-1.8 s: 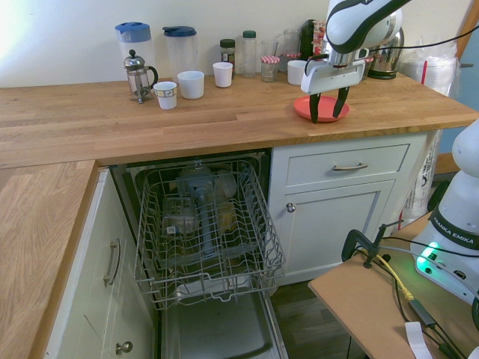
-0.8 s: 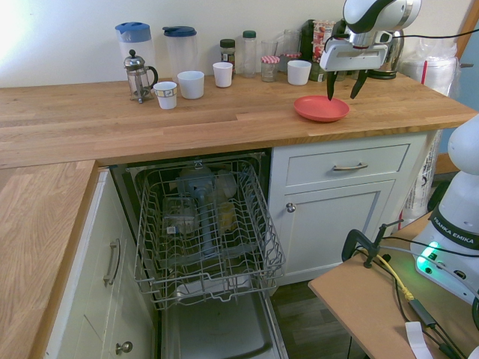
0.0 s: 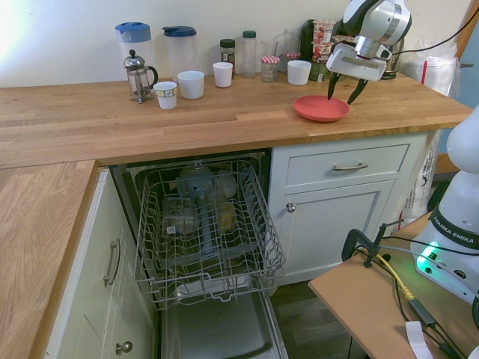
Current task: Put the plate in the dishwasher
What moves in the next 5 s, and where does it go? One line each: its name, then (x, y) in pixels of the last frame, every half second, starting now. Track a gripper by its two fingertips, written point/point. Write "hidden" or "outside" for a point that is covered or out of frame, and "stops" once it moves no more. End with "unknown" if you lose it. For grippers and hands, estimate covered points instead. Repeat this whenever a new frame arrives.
red plate: (321, 108) (321, 108) (321, 108) (318, 108) (316, 108) (314, 94) (298, 68) (268, 55) (239, 72) (210, 90) (184, 104)
robot gripper: (329, 99)/(349, 104) (328, 103)/(348, 106) (328, 104)/(346, 106) (330, 106)/(342, 105) (331, 107)/(337, 106) (333, 92)/(336, 91) (317, 60)/(321, 59) (286, 40)/(288, 38) (248, 53)/(250, 50) (211, 66)/(212, 63) (183, 82)/(183, 79)

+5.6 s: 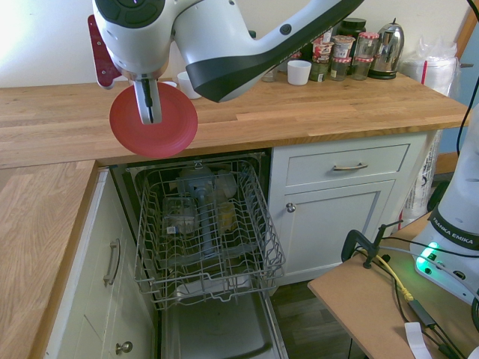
red plate: (153, 120) (160, 129) (173, 156) (173, 186) (172, 205) (174, 214) (175, 220) (174, 227) (175, 232) (175, 237) (176, 241)
robot gripper: (153, 102)/(153, 99) (158, 113)/(158, 109) (172, 141)/(172, 138) (174, 176)/(174, 172) (171, 199)/(171, 195) (172, 208)/(172, 205) (169, 215)/(170, 212) (164, 222)/(165, 219) (162, 227)/(164, 223) (162, 231)/(162, 227) (161, 235)/(162, 231)

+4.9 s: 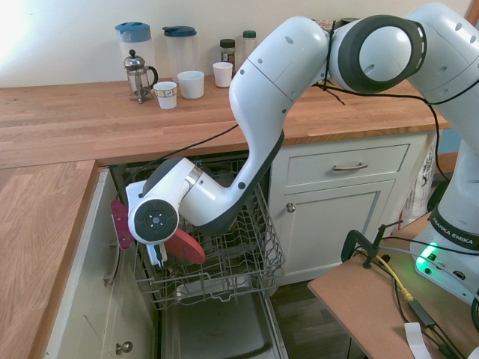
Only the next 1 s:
red plate: (175, 240) (178, 245) (182, 250)

